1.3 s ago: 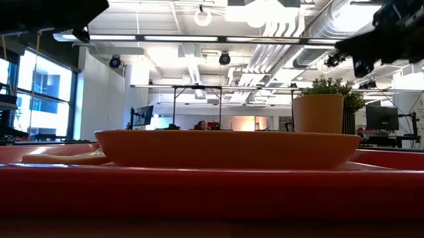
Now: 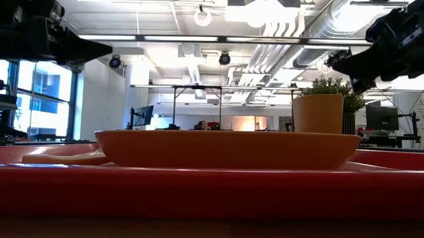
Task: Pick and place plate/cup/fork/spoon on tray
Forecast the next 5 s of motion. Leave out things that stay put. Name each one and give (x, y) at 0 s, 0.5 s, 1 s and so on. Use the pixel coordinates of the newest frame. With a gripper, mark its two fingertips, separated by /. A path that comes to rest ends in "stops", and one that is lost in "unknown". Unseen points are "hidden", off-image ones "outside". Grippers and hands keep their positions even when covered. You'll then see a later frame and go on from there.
robot's left gripper: (112, 49)/(112, 49) (112, 34)/(112, 34) (108, 24)/(108, 24) (109, 26)/(109, 26) outside outside (105, 27)/(105, 27) (107, 46)/(106, 46) (107, 54)/(107, 54) stops

